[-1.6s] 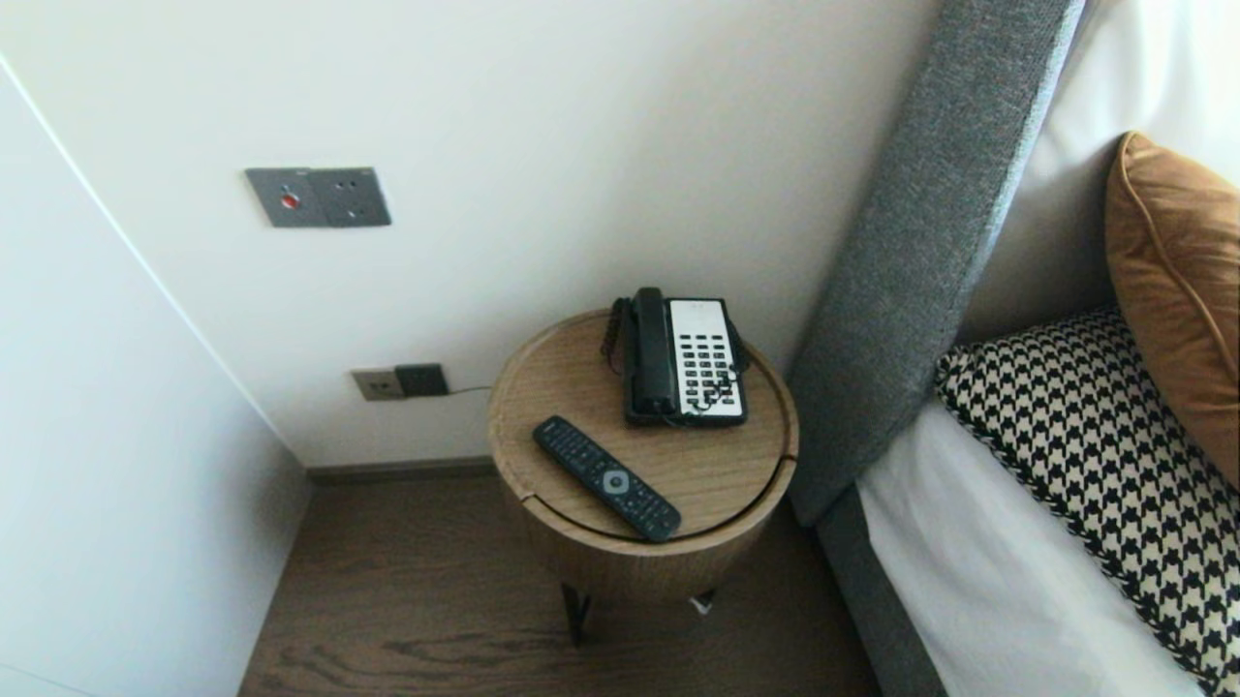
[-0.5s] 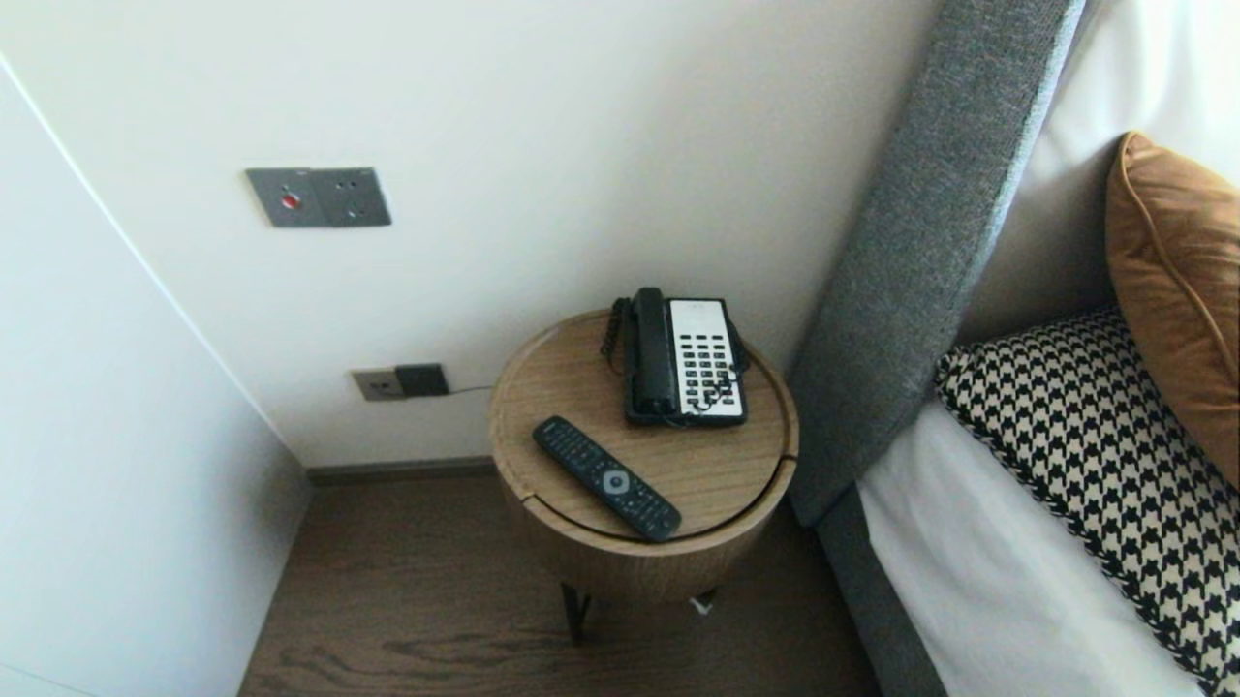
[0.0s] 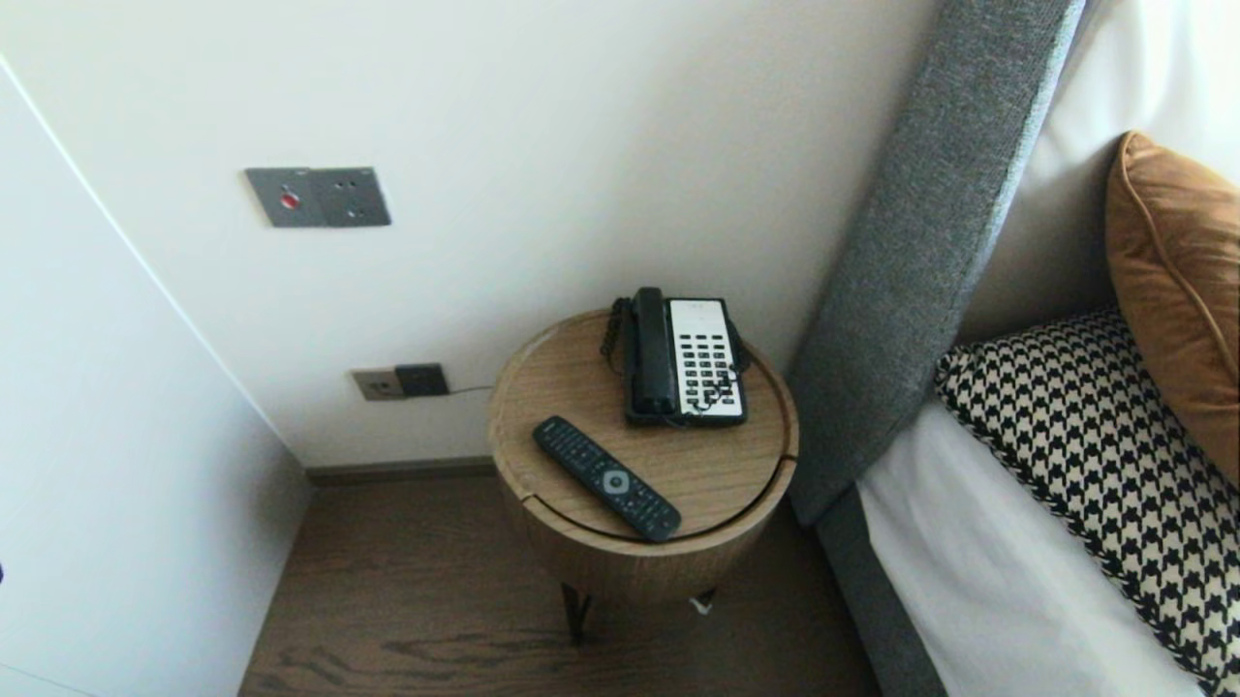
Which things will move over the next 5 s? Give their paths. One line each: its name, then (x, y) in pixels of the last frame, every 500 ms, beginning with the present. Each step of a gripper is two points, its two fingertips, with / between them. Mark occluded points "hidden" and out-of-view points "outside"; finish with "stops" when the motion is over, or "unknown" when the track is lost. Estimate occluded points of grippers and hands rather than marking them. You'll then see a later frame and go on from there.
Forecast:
curved wooden drawer: (651, 496) (651, 496) (651, 496) (651, 496) (651, 496) (651, 496) (652, 498) (655, 506) (664, 536) (678, 580) (691, 619)
robot's left gripper: (17, 564)/(20, 563) (245, 520)/(248, 520) (430, 507)/(432, 507) (532, 498)/(534, 498) (552, 504)/(553, 504) (567, 504)/(569, 504) (571, 516)/(573, 516) (582, 533)/(583, 533) (582, 569)/(583, 569) (591, 622)/(593, 622) (598, 681)/(600, 681)

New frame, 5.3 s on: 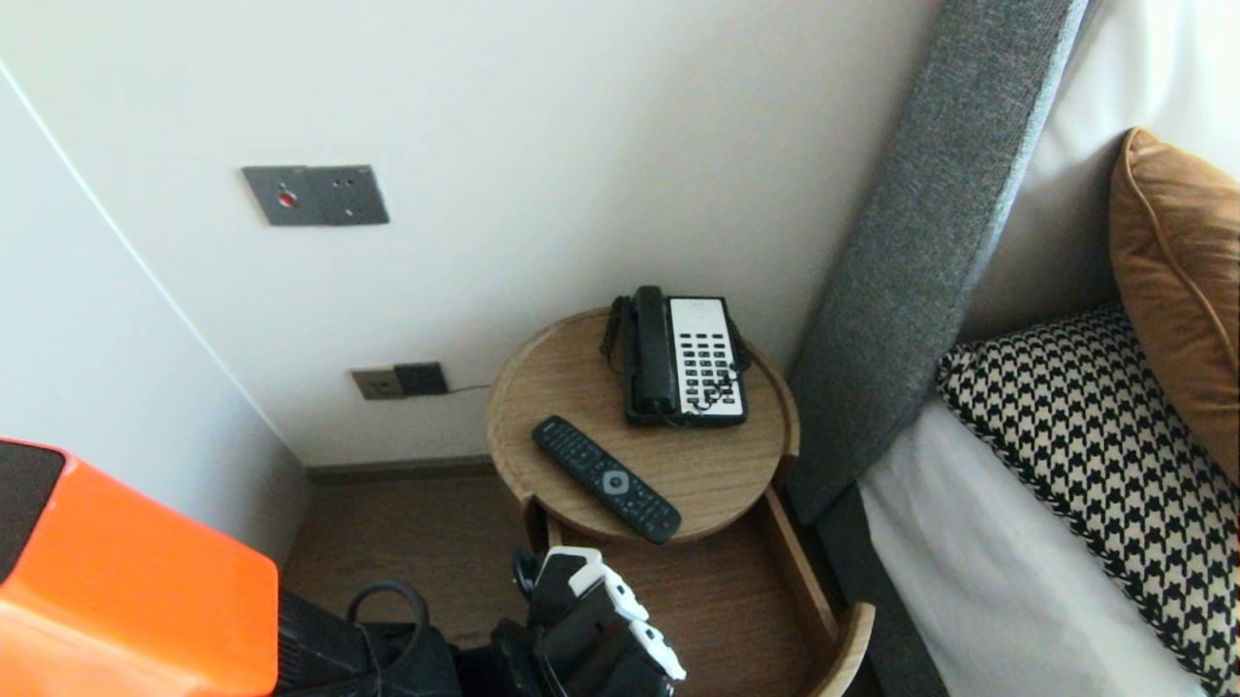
robot's left gripper: (600, 691)/(602, 692) (585, 586)/(587, 586) (554, 493)/(565, 489) (540, 473)/(589, 436) (544, 470)/(605, 423) (546, 486)/(616, 439) (555, 488)/(630, 445) (555, 493)/(631, 452) stops

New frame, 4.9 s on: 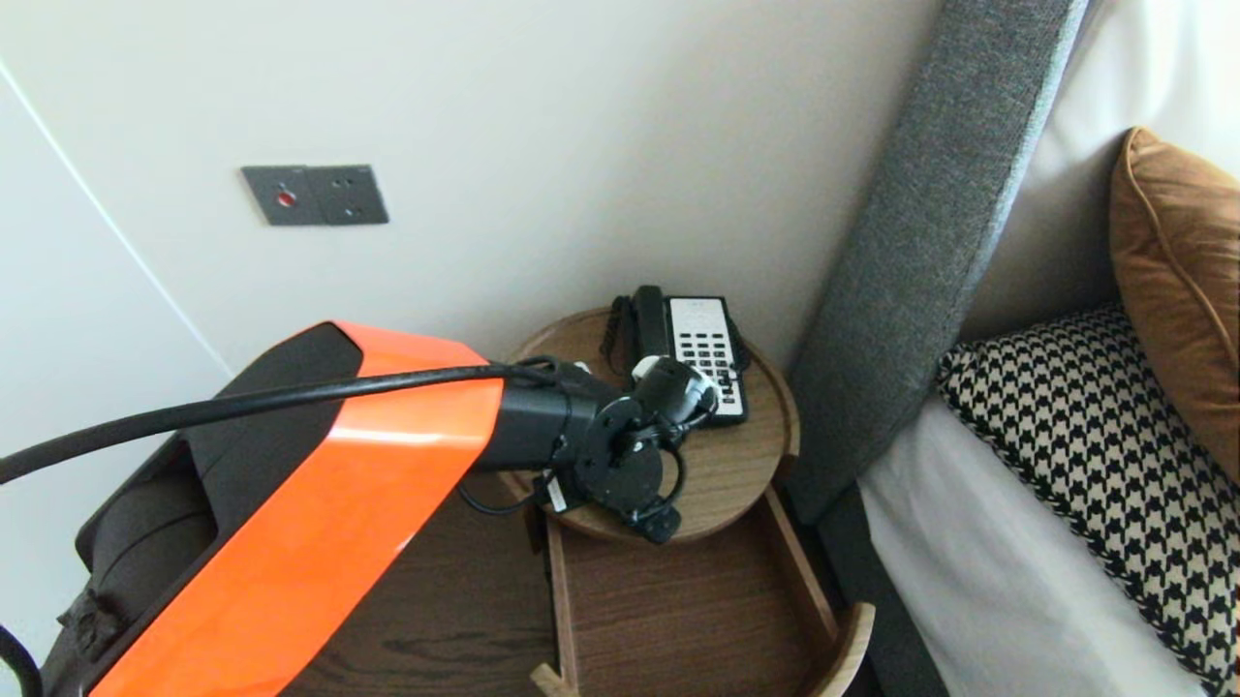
black remote control: (606, 478) (606, 481) (597, 496) (597, 483) (596, 473) (597, 474) (630, 469) (671, 507) (723, 575) (730, 610) (729, 637)
robot's left gripper: (554, 485)/(634, 454) (570, 484)/(621, 464) (577, 482)/(614, 467) (572, 472)/(611, 456) (571, 455)/(612, 437) (571, 462)/(617, 450) (615, 429)/(667, 435) (675, 469)/(718, 505) (734, 538)/(769, 589) (745, 573)/(779, 623) (736, 612)/(767, 663)

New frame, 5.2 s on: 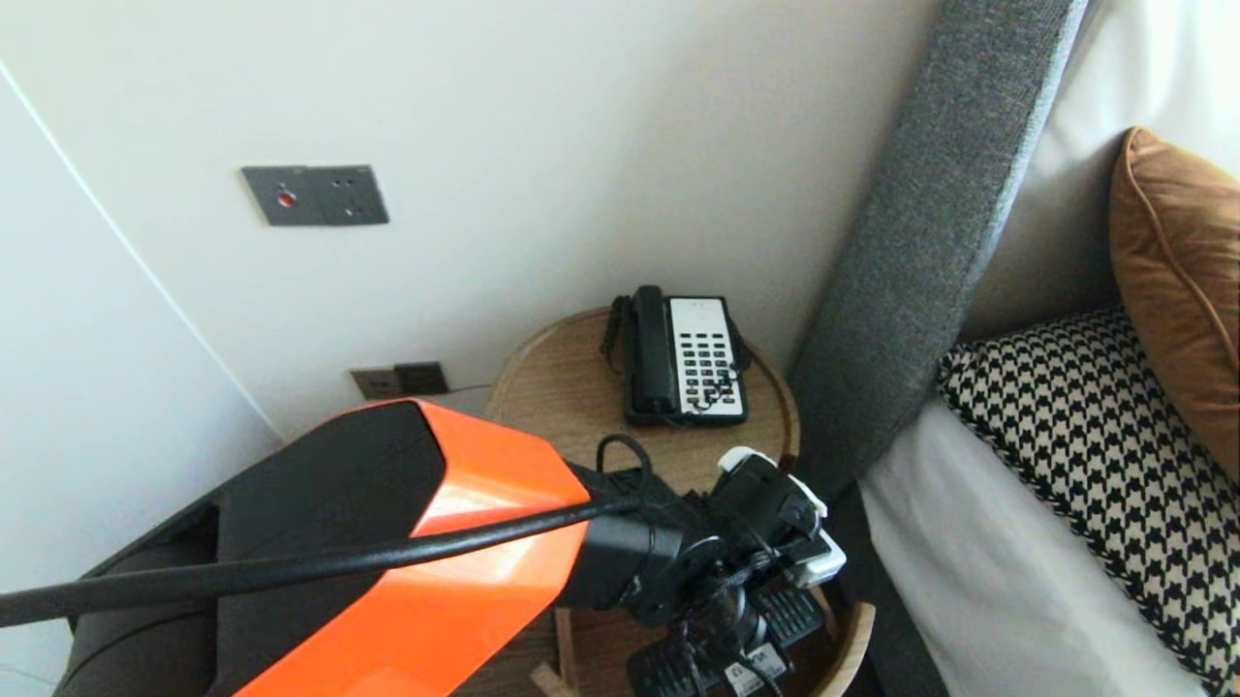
black remote control: (727, 647) (714, 650) (702, 646) (693, 640) (685, 631) (682, 624) stops
robot's left gripper: (738, 613)/(769, 663) (728, 622)/(757, 669) (713, 616)/(741, 661) (704, 609)/(730, 651) (692, 597)/(716, 637) (686, 589)/(711, 628) (685, 576)/(722, 632) (686, 563)/(736, 639) (677, 555)/(710, 596) (630, 609)/(631, 611) outside

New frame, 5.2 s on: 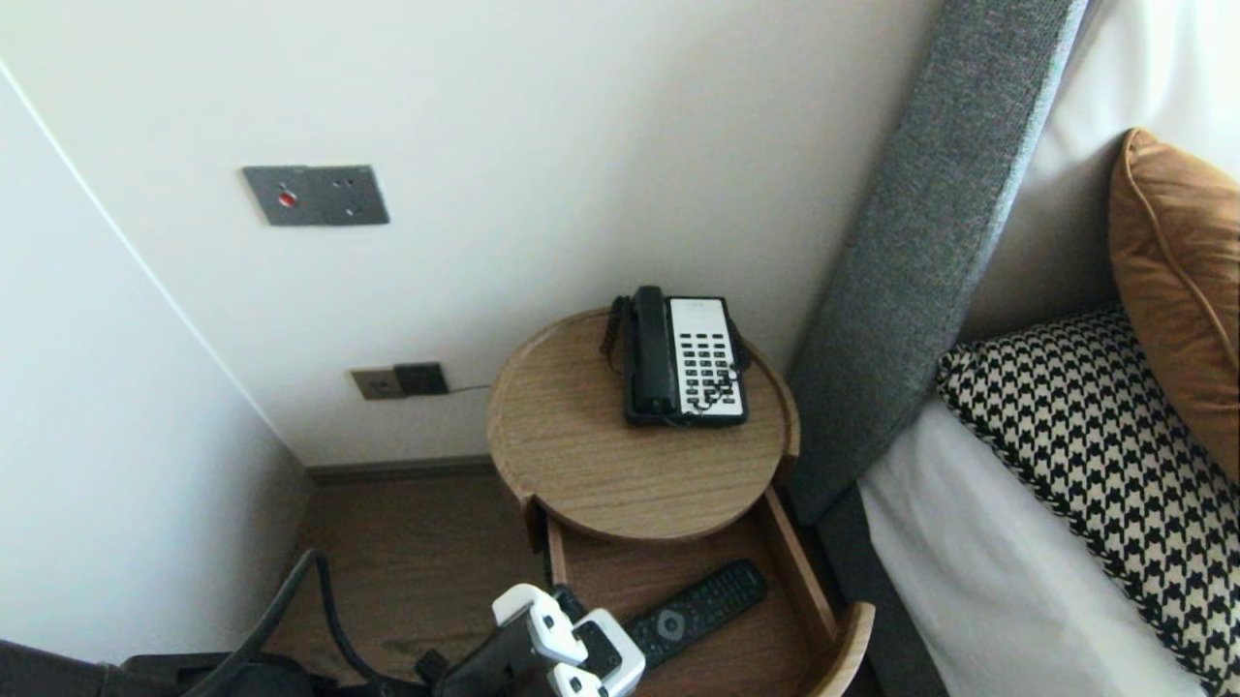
black remote control: (678, 620) (678, 620) (677, 617) (673, 602) (662, 565) (651, 538) hidden hidden hidden hidden hidden
curved wooden drawer: (696, 633) (696, 633) (695, 630) (689, 613) (676, 576) (664, 538) (657, 513) (652, 501) stops
robot's left gripper: outside outside outside outside (589, 667)/(590, 669) (587, 617)/(589, 618) (589, 580)/(590, 581) (586, 565)/(587, 566) (587, 559)/(588, 560) (582, 560)/(583, 561) (510, 559)/(512, 559)

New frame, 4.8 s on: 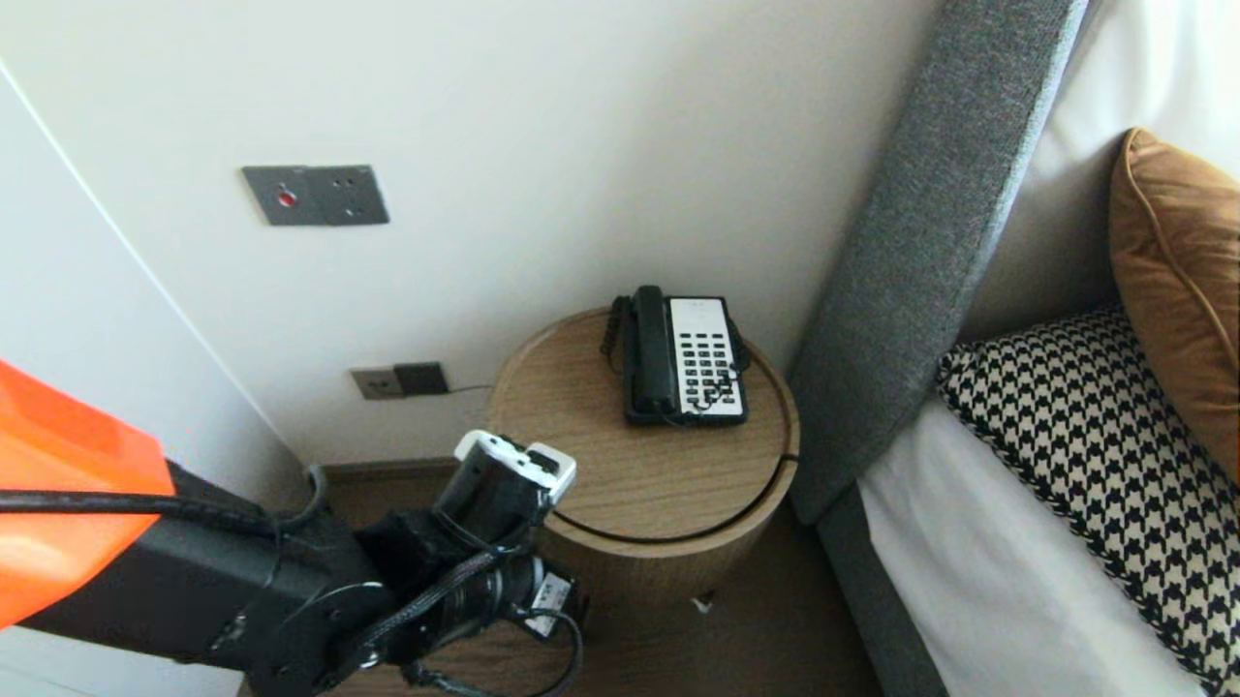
robot's left gripper: (552, 563)/(554, 564) (406, 550)/(408, 551) (169, 585)/(172, 584) outside outside outside outside outside stops

